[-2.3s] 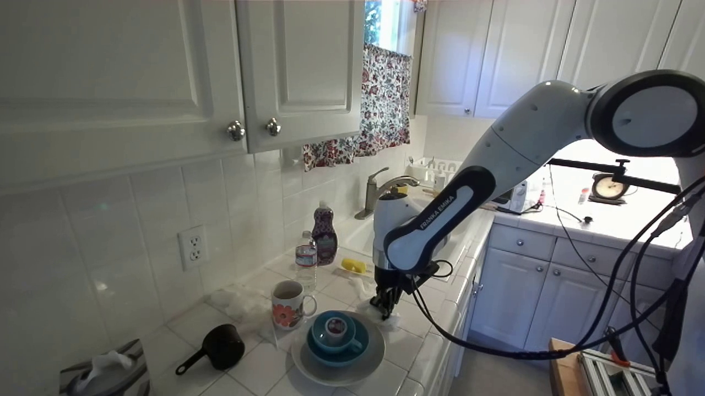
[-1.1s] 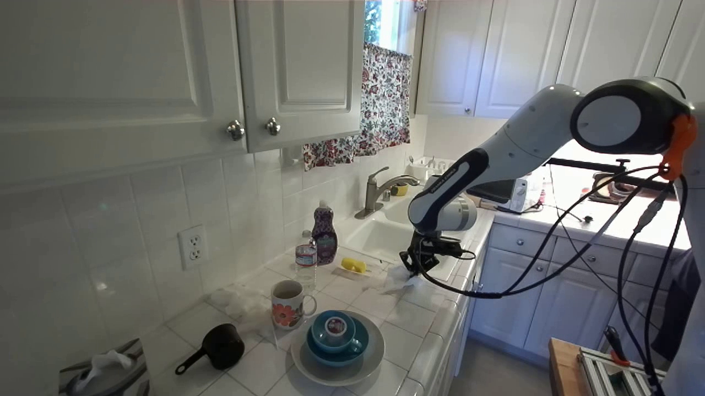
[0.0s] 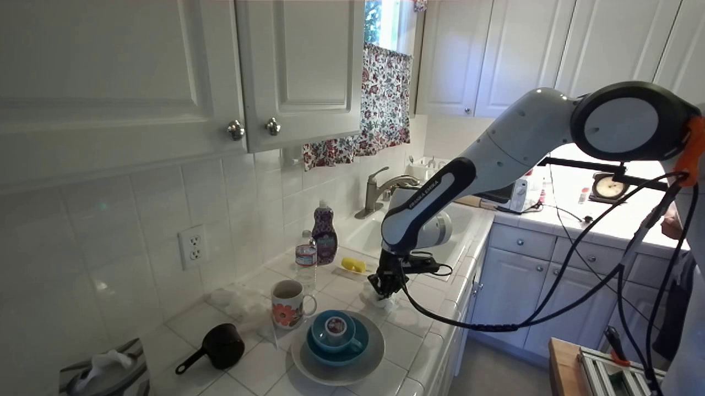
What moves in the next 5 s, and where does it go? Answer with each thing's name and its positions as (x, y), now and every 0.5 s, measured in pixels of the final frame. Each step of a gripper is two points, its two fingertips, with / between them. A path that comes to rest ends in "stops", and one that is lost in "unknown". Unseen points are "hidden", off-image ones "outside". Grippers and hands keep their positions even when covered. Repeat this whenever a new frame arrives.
crumpled white tissue: (381, 299) (366, 308) (370, 309) (373, 308) (374, 306) (374, 305) (375, 305) (373, 304) (368, 298) (365, 288) (366, 288)
gripper: (383, 303)/(383, 303) (371, 317)/(370, 317) (375, 315)/(368, 317) (385, 305)/(367, 310) (385, 291)/(367, 295) (386, 291)/(366, 296) (375, 296)/(362, 299) (364, 303)/(363, 303) (359, 297)/(359, 297) (362, 281)/(361, 281) (362, 281)/(362, 281)

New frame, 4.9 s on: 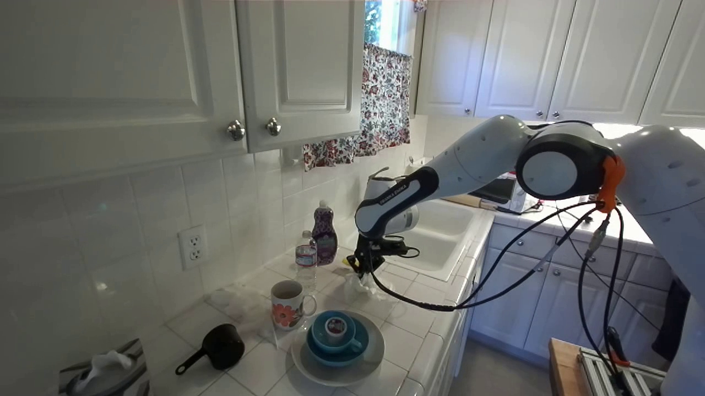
crumpled white tissue: (365, 286) (372, 297) (389, 311) (409, 304) (412, 292) (420, 288) (402, 301) (386, 312) (393, 314) (405, 310) (421, 298)
gripper: (362, 281)/(361, 281) (365, 295)/(364, 295) (381, 308)/(381, 308) (404, 298)/(403, 298) (417, 287)/(417, 287) (425, 283)/(425, 283) (398, 295)/(398, 295) (381, 309)/(381, 309) (382, 312)/(382, 312) (410, 309)/(409, 309) (433, 292)/(432, 292)

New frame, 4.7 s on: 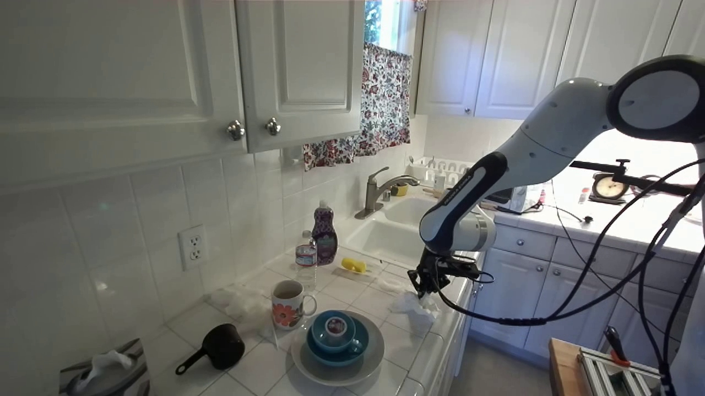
crumpled white tissue: (414, 305) (428, 292) (427, 286) (411, 280) (394, 284) (376, 297) (367, 302) (363, 304) (356, 304) (339, 301) (322, 298)
gripper: (420, 301)/(419, 301) (440, 288)/(439, 288) (434, 280)/(434, 279) (414, 272)/(413, 272) (393, 278)/(392, 277) (371, 291)/(370, 290) (361, 301)/(360, 301) (359, 302)/(359, 302) (345, 299)/(345, 299) (327, 296)/(326, 296) (312, 295)/(311, 296)

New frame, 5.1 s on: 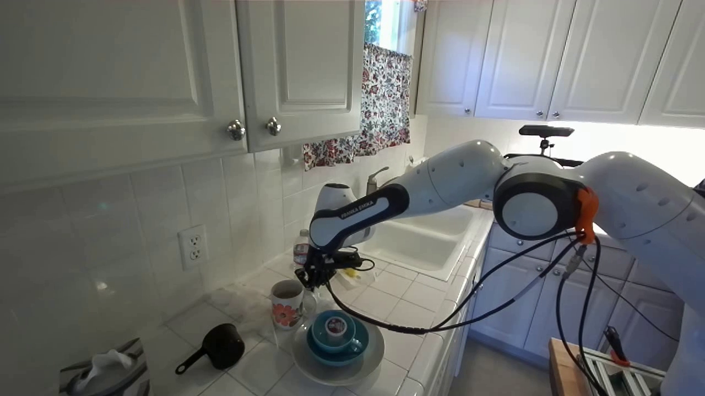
crumpled white tissue: (319, 298) (331, 300) (342, 301) (366, 307) (390, 300) (402, 294) (412, 287) (422, 281) stops
gripper: (311, 295)/(311, 296) (314, 296)/(313, 296) (330, 300)/(329, 300) (359, 301)/(359, 301) (398, 287)/(397, 287) (419, 276)/(418, 275) (431, 270)/(430, 270) (438, 271)/(433, 268) (439, 272)/(423, 261) (447, 278)/(419, 269) (462, 265)/(434, 271)

